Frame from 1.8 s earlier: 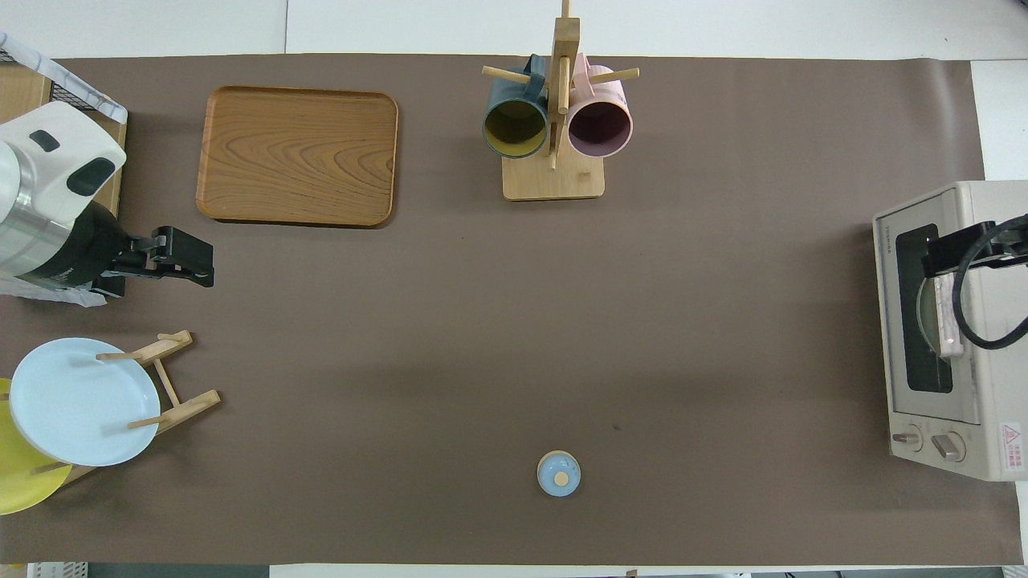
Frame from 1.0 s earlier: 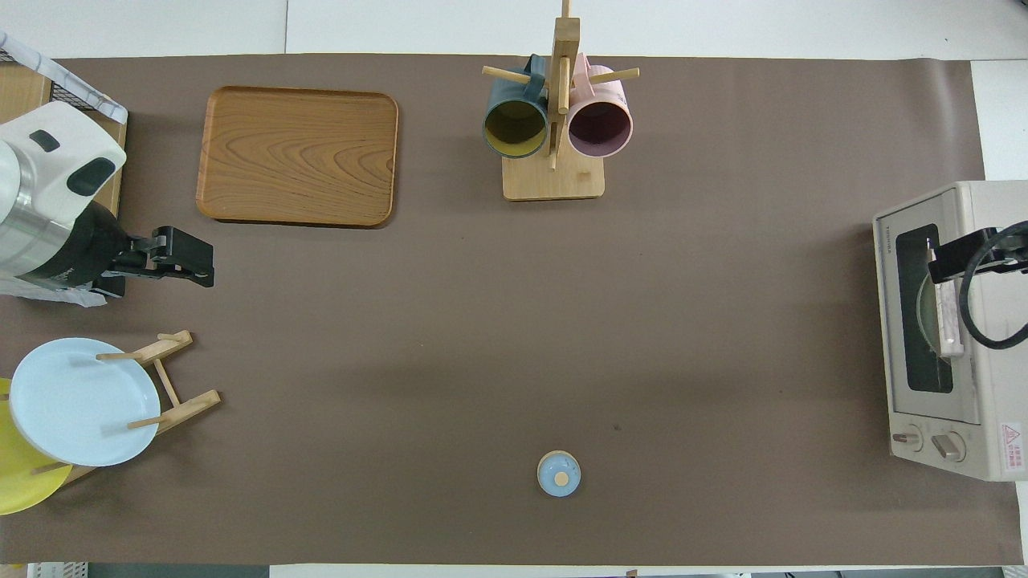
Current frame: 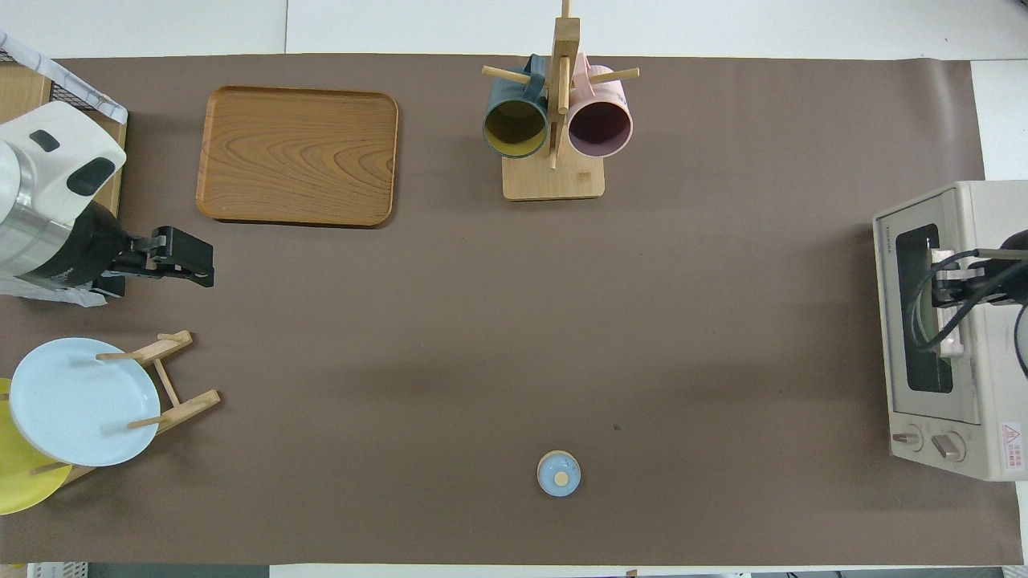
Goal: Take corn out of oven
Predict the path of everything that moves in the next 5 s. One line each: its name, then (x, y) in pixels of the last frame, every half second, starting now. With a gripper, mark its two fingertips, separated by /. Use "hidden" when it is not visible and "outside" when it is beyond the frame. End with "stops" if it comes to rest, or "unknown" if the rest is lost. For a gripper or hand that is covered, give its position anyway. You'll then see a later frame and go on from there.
toaster oven door: (925, 305) (925, 305) (925, 305) (925, 305) (901, 307) (861, 310) (839, 313) stops
light green plate: (970, 316) (970, 316) (970, 316) (970, 316) hidden hidden hidden hidden hidden hidden (912, 316)
robot's right gripper: (941, 297)/(940, 297) (945, 316)/(944, 316) (949, 325)/(948, 325) (953, 326)/(952, 326) (925, 323)/(924, 323) (814, 312)/(813, 312) (776, 310)/(776, 310) (768, 305)/(767, 305) (766, 296)/(766, 296) (845, 305)/(820, 303) (874, 312)/(848, 311)

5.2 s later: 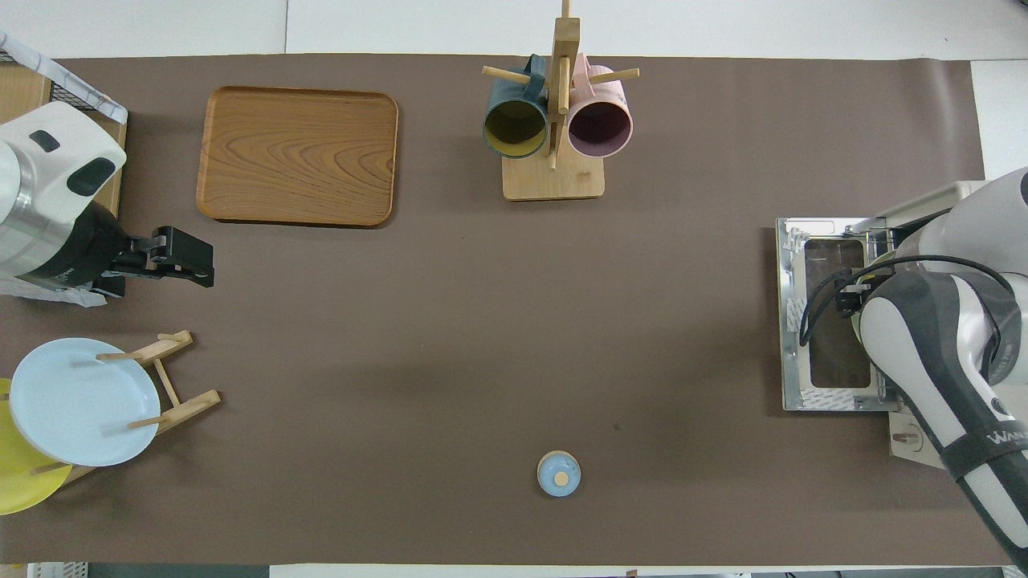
light green plate: (912, 316) (908, 310) (900, 307) hidden (583, 331) (573, 334) stops
yellow corn cob: (885, 321) (884, 315) hidden (750, 326) (663, 335) (601, 343) (582, 343) (569, 341) (558, 341) stops
robot's left gripper: (199, 272)/(115, 282) (199, 272)/(115, 282) (199, 272)/(115, 282) (199, 272)/(115, 282) (199, 272)/(115, 282) (199, 272)/(115, 282) (199, 272)/(114, 282) (192, 262)/(107, 274) (234, 265)/(152, 273) (414, 297)/(342, 301) (554, 317)/(491, 325)
robot's right gripper: (870, 311)/(845, 309) (853, 314)/(841, 314) (847, 315)/(844, 315) (696, 309)/(694, 309) (557, 316)/(555, 316) (515, 324)/(513, 323) (521, 328)/(503, 324) (600, 295)/(593, 294) (700, 290)/(700, 290) (743, 301)/(743, 301) (759, 306)/(759, 306)

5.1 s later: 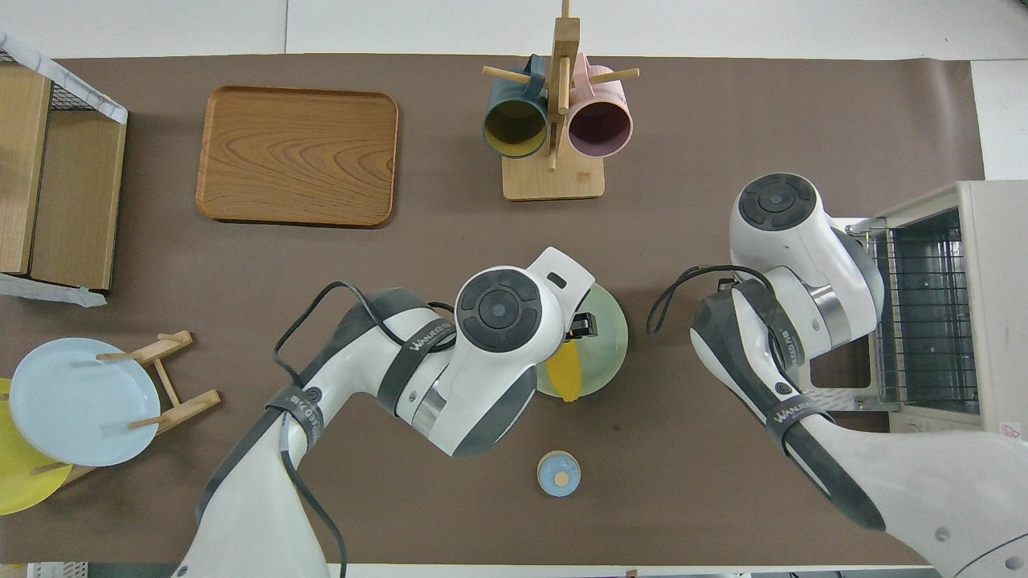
toaster oven door: (834, 315) (834, 315) (852, 313) (911, 306) (925, 305) stops
yellow corn cob: (559, 340) (561, 340) (559, 338) (519, 309) (365, 209) (276, 149) (279, 136) (290, 137) (303, 140) stops
robot's left gripper: (571, 323)/(511, 332) (589, 335)/(532, 342) (578, 337)/(546, 342) (549, 305)/(515, 311) (355, 195)/(320, 201) (287, 136)/(253, 141) (285, 130)/(255, 136) (297, 134)/(267, 139) (305, 134)/(251, 141) (251, 137)/(187, 147) (180, 197)/(98, 211)
robot's right gripper: (763, 308)/(763, 308) (774, 310)/(774, 310) (800, 303)/(799, 303) (924, 296)/(923, 296) (956, 312)/(955, 312) (981, 316)/(980, 316) (953, 290)/(947, 291) (996, 286)/(914, 293) (1014, 278)/(918, 285) stops

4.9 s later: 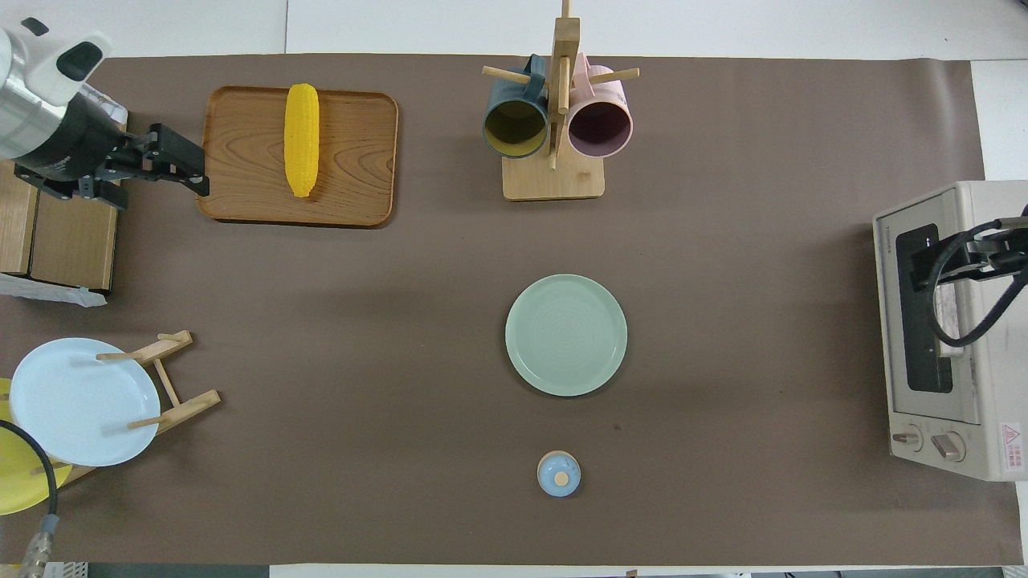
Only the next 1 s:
robot's left gripper: (194, 182)/(116, 196) (171, 275)/(84, 288) (188, 279)/(101, 290)

